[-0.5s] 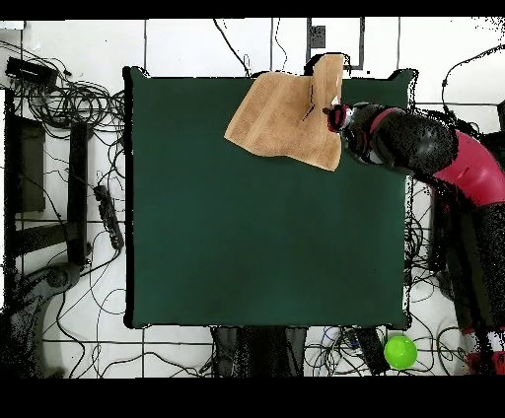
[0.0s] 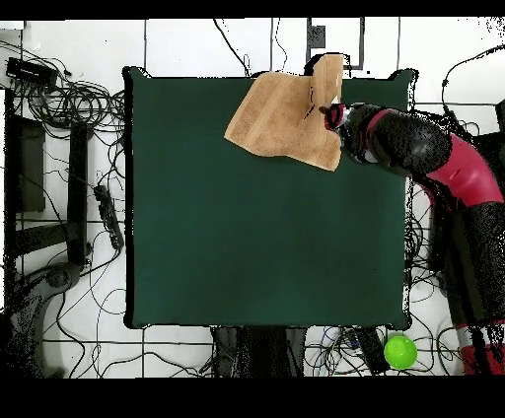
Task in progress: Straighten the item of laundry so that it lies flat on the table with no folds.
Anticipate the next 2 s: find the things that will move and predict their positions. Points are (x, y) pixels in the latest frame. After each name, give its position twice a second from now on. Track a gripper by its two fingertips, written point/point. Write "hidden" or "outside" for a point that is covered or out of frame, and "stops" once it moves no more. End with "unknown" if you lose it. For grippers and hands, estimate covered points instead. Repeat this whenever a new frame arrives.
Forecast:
gripper: (326, 107)/(341, 111) (314, 113)/(328, 117) (301, 124)/(313, 128) (300, 118)/(312, 123) (307, 113)/(319, 118)

